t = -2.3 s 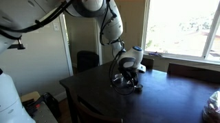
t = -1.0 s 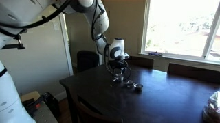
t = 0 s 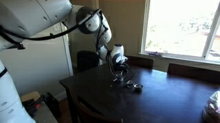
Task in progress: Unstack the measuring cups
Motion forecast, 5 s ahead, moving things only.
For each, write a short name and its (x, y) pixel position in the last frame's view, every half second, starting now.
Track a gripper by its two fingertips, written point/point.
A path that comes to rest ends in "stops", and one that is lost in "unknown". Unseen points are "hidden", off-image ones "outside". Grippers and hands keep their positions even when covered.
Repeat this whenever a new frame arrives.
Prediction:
gripper: (123, 75)/(115, 75) (122, 76)/(117, 76) (121, 78)/(120, 78) (121, 78)/(120, 78) (120, 77)/(119, 77) (119, 74)/(118, 74) (121, 74)/(117, 74) (123, 74)/(115, 74) (124, 73)/(116, 73) (123, 74)/(116, 74) (123, 75)/(119, 75)

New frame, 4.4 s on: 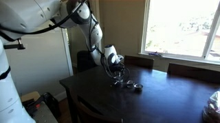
large metal measuring cup: (119, 81) (119, 81) (118, 80) (118, 80) (118, 80) (117, 80) (117, 79) stops
smaller metal measuring cup: (119, 80) (119, 80) (118, 79) (118, 79) (118, 79) (117, 78) (117, 76) (116, 75) (115, 77) stops
gripper: (123, 74)/(116, 74) (123, 75)/(118, 75) (122, 75)/(121, 75) (123, 74)/(122, 74) (123, 73)/(122, 73) (121, 73)/(120, 73) (118, 70)/(118, 70) (116, 66)/(116, 66) (110, 64)/(110, 64) (106, 64)/(103, 64) (108, 67)/(101, 65)

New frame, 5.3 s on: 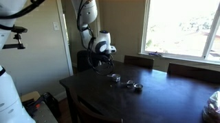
smaller metal measuring cup: (115, 77) (115, 77) (115, 77) (115, 77) (115, 77) (115, 77) (115, 77) (116, 76) (117, 74) (116, 72) (112, 68)
gripper: (110, 67)/(103, 64) (110, 68)/(103, 64) (109, 70)/(104, 66) (110, 73)/(106, 68) (111, 76)/(107, 71) (111, 79)/(108, 73) (111, 79)/(109, 75) (111, 76)/(110, 76) (112, 76)/(112, 76) (112, 72)/(112, 72) (109, 69)/(109, 69)

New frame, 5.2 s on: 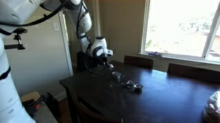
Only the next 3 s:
smaller metal measuring cup: (110, 67) (103, 67) (102, 68) (104, 70) (107, 72) (107, 74) (107, 74)
gripper: (107, 68)/(106, 68) (98, 67)/(98, 67) (99, 70)/(99, 70) (100, 71)/(100, 71) (102, 73)/(102, 73) (104, 74)/(101, 72) (106, 74)/(100, 69)

